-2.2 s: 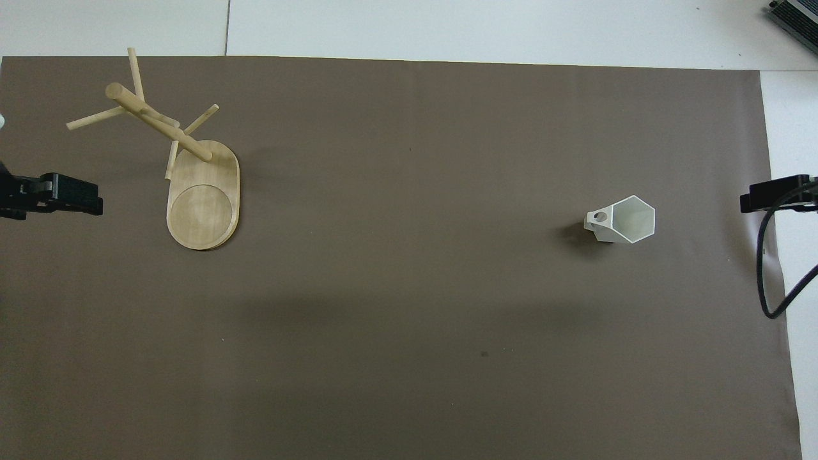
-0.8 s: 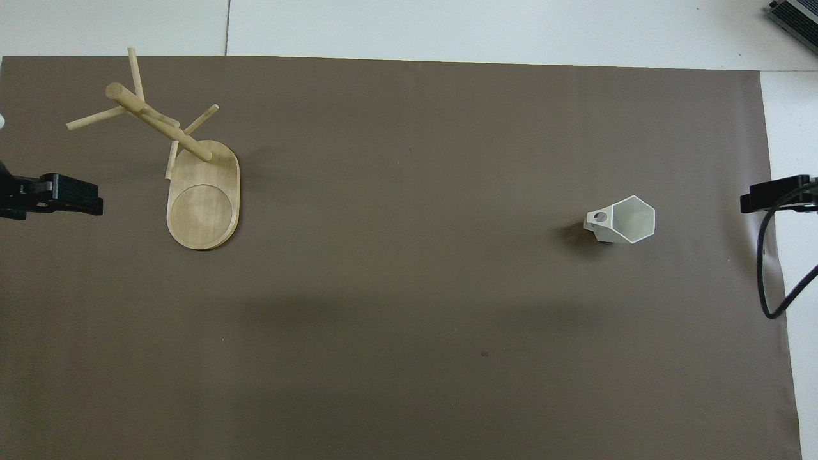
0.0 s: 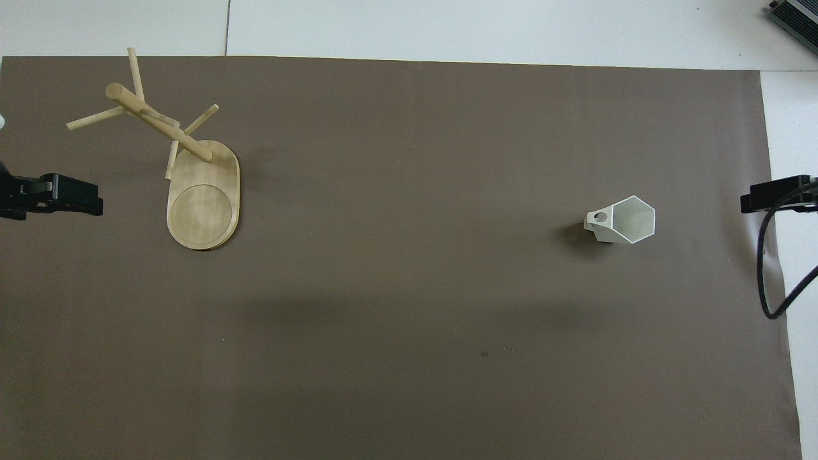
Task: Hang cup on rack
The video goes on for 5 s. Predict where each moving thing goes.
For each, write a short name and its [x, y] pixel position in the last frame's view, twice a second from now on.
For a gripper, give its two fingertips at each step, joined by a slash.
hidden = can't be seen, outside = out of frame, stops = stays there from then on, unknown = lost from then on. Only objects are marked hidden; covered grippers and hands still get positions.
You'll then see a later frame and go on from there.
robot's right gripper: outside/[747, 204] outside/[747, 204] outside/[747, 204] outside/[747, 204] outside/[748, 199] [807, 189]/[738, 188] [767, 190]/[704, 189] [718, 196]/[664, 196] [688, 196]/[639, 200] [678, 206]/[631, 211] [674, 217]/[628, 221]

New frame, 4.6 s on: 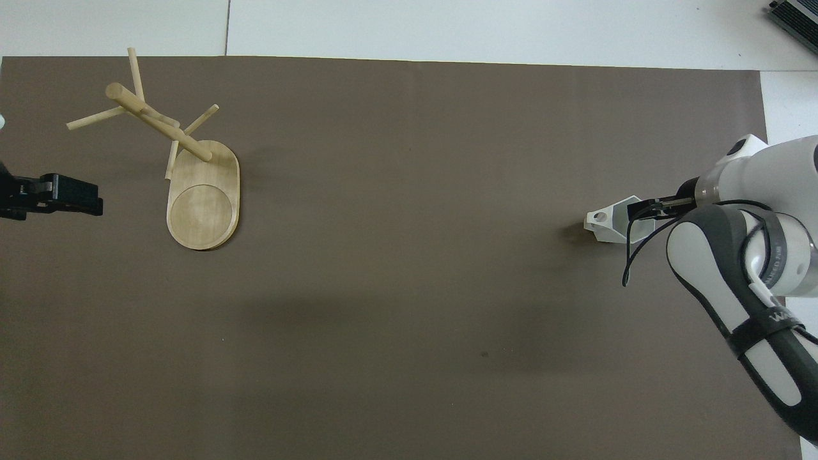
white hexagonal cup: [621, 220] [621, 220] [621, 220] [621, 220] [621, 220] [621, 220] [622, 219] [615, 211] [576, 194] [500, 191] [423, 203]
robot's left gripper: [94, 204]/[20, 208] [94, 204]/[20, 208] [94, 204]/[20, 208] [94, 204]/[20, 208] [94, 204]/[20, 208] [94, 204]/[20, 208] [94, 204]/[20, 208] [95, 204]/[20, 208] [95, 206]/[21, 209] [146, 230]/[85, 252] [223, 244]/[188, 296]
robot's right gripper: [676, 210]/[630, 214] [676, 218]/[630, 221] [678, 222]/[631, 219] [674, 224]/[632, 218] [661, 224]/[636, 220] [652, 223]/[641, 221] [648, 222]/[644, 222] [646, 219]/[644, 218] [607, 196]/[604, 195] [527, 191]/[525, 191] [455, 206]/[453, 206]

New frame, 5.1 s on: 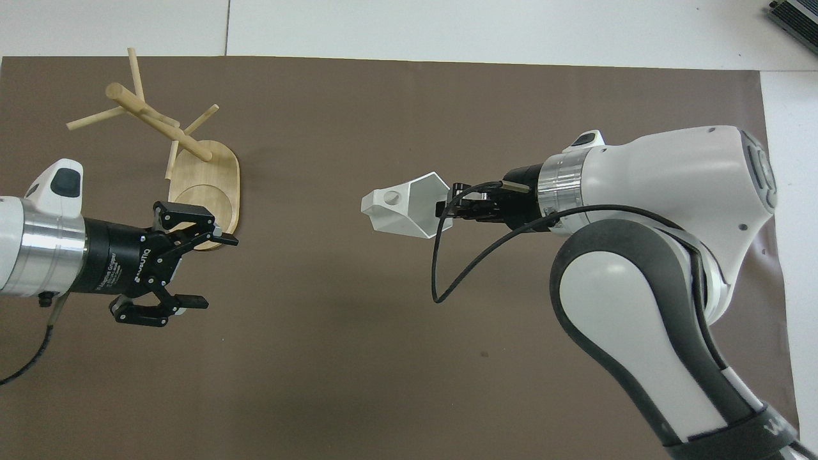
white hexagonal cup: [408, 206] [351, 209] [322, 214] [305, 222] [298, 228] [294, 230] [298, 228] [300, 226] [297, 227] [280, 222] [265, 194]
robot's left gripper: [232, 241]/[203, 298] [257, 201]/[250, 265] [266, 181]/[266, 245] [274, 175]/[275, 238] [277, 182]/[275, 245] [281, 187]/[277, 249] [284, 198]/[280, 245] [282, 197]/[278, 243] [279, 201]/[275, 247] [255, 203]/[256, 244] [236, 193]/[249, 228]
robot's right gripper: [440, 210]/[438, 209] [386, 216]/[384, 216] [358, 221]/[356, 220] [341, 228]/[339, 227] [334, 234]/[332, 233] [333, 236]/[330, 235] [335, 234]/[333, 233] [333, 241]/[323, 239] [349, 246]/[310, 235] [359, 247]/[307, 233] [381, 230]/[330, 214]

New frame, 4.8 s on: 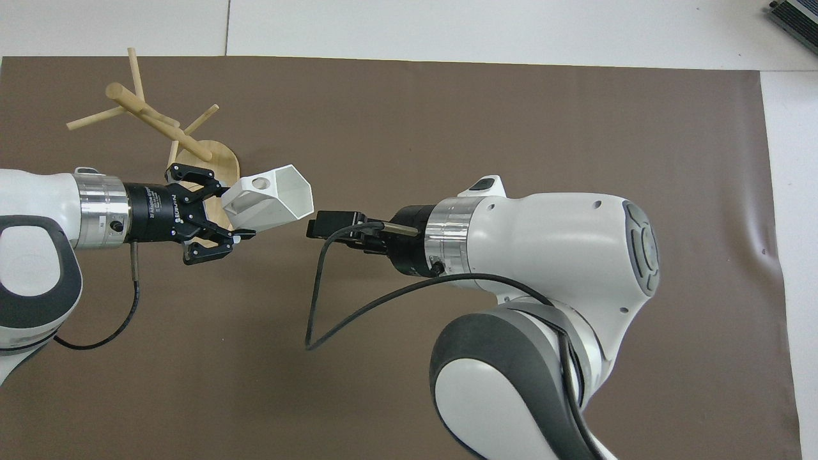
white hexagonal cup: [268, 198] [259, 186] [231, 165] [218, 146] [215, 137] [207, 132] [200, 128] [195, 126] [188, 125] [181, 130] [182, 129]
robot's left gripper: [240, 193]/[249, 230] [228, 189]/[244, 221] [197, 177]/[218, 204] [186, 159]/[213, 181] [191, 155]/[220, 175] [182, 151]/[211, 170] [176, 147]/[207, 164] [173, 145]/[203, 162] [165, 145]/[196, 160] [160, 144]/[196, 161] [140, 141]/[184, 161]
robot's right gripper: [364, 243]/[312, 228] [456, 181]/[409, 162] [600, 153]/[548, 146] [690, 167]/[636, 168] [736, 198]/[677, 199] [766, 212]/[703, 213] [776, 216]/[712, 216] [767, 213]/[703, 215] [759, 211]/[694, 215] [788, 212]/[722, 212] [789, 212]/[724, 212]

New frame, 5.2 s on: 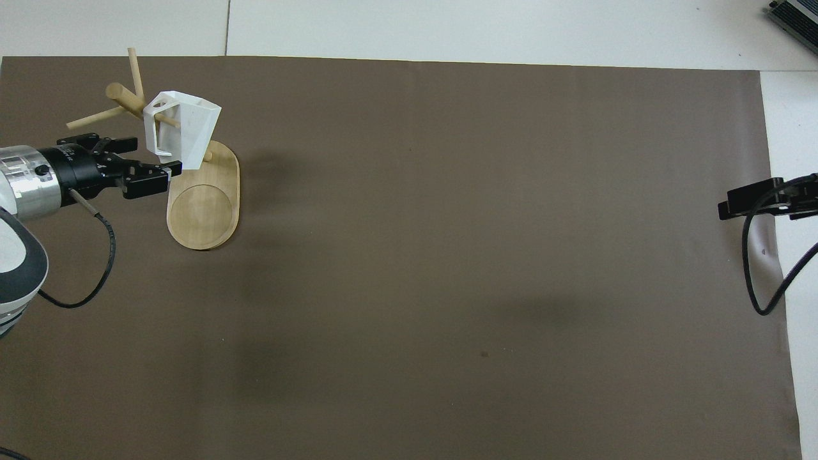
robot's left gripper: [133, 139]/[175, 163] [116, 150]/[155, 189] [71, 137]/[103, 196] [59, 149]/[54, 215] [83, 175]/[41, 228] [74, 175]/[10, 211] [68, 200]/outside [76, 204]/[1, 207] [70, 205]/outside [75, 211]/outside [85, 213]/[9, 214]
robot's right gripper: [790, 211]/[725, 211] [809, 194]/[740, 193] outside/[748, 191] stops

